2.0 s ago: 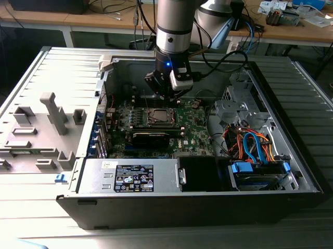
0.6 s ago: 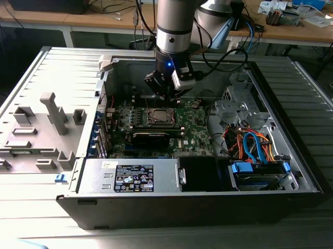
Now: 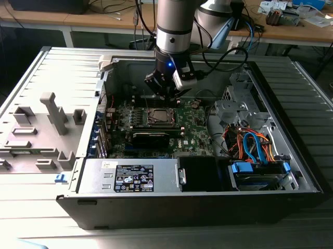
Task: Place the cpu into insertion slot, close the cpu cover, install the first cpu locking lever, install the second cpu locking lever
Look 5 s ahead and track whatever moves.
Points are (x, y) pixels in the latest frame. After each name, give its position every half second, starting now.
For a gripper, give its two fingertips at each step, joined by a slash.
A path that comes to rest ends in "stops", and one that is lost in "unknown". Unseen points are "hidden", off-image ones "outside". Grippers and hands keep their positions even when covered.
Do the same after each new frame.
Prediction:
gripper: (167, 106)/(167, 106) (167, 106)/(167, 106) (167, 105)/(167, 105) (167, 105)/(167, 105) (167, 105)/(167, 105) (164, 105)/(164, 105) (160, 104)/(159, 104) (155, 103)/(154, 103) (149, 103)/(149, 103) (144, 103)/(144, 103) (140, 102)/(140, 102)

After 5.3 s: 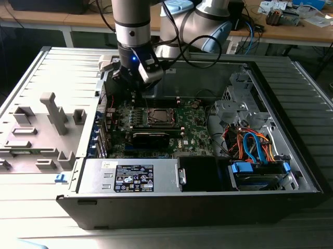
metal CPU locking lever: (146, 100) (146, 100) (146, 100) (147, 100) (150, 101) (154, 102) (158, 103) stops
gripper: (140, 101)/(140, 101) (140, 97)/(140, 97) (140, 95)/(140, 95) (143, 95)/(143, 95) (146, 95)/(146, 95) (147, 95)/(146, 95) (148, 96)/(148, 96) (150, 97)/(149, 97) (150, 99)/(150, 99) (150, 101)/(150, 101) (150, 102)/(150, 102)

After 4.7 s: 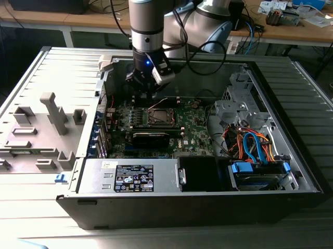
gripper: (150, 101)/(150, 101) (150, 102)/(150, 102) (150, 102)/(150, 102) (151, 103)/(151, 103) (153, 104)/(152, 104) (156, 105)/(155, 105) (158, 106)/(158, 106) (160, 107)/(159, 107) (161, 107)/(160, 107) (163, 107)/(163, 107) (165, 107)/(165, 107)

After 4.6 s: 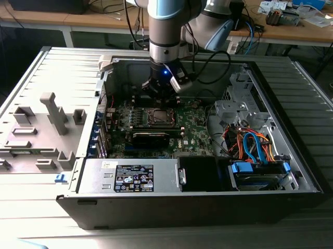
gripper: (163, 107)/(163, 107) (165, 107)/(165, 107) (167, 107)/(167, 107) (167, 106)/(167, 106) (167, 106)/(167, 106) (168, 108)/(167, 108) (168, 110)/(167, 110) (168, 114)/(168, 114) (170, 117)/(170, 117) (171, 115)/(171, 115) (171, 113)/(171, 113)

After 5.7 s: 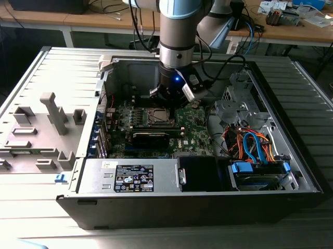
gripper: (172, 117)/(172, 117) (172, 119)/(172, 119) (172, 122)/(172, 122) (172, 122)/(172, 122) (172, 123)/(172, 123) (172, 123)/(172, 123) (172, 124)/(172, 124) (172, 118)/(171, 118) (171, 116)/(171, 116) (170, 114)/(170, 114) (170, 113)/(170, 113)

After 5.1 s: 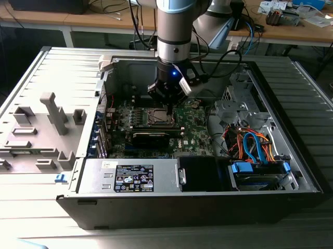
gripper: (170, 113)/(170, 113) (170, 113)/(169, 113) (169, 113)/(169, 113) (169, 113)/(169, 113) (170, 114)/(169, 114) (170, 118)/(170, 118) (170, 121)/(170, 121) stops

